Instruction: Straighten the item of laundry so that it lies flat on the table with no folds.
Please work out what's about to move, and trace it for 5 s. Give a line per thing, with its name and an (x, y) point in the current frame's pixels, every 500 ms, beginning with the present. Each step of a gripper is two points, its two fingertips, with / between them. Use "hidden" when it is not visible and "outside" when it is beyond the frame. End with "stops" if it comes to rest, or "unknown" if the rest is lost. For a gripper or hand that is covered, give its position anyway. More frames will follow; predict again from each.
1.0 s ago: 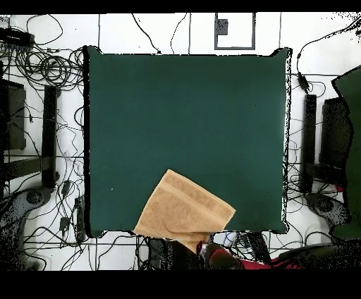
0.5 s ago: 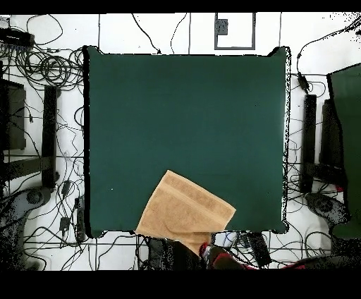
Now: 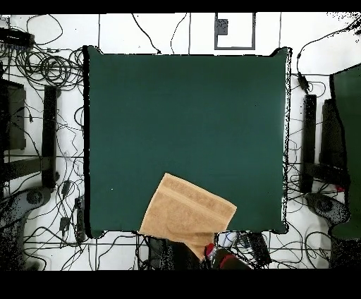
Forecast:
gripper: (208, 248)/(208, 248) (208, 255)/(208, 255) (207, 261)/(207, 261) (207, 262)/(207, 262) (209, 265)/(209, 265) (210, 265)/(210, 265) (210, 263)/(210, 263) (209, 258)/(209, 258) (204, 249)/(204, 249) (196, 249)/(196, 249) (185, 249)/(185, 249)

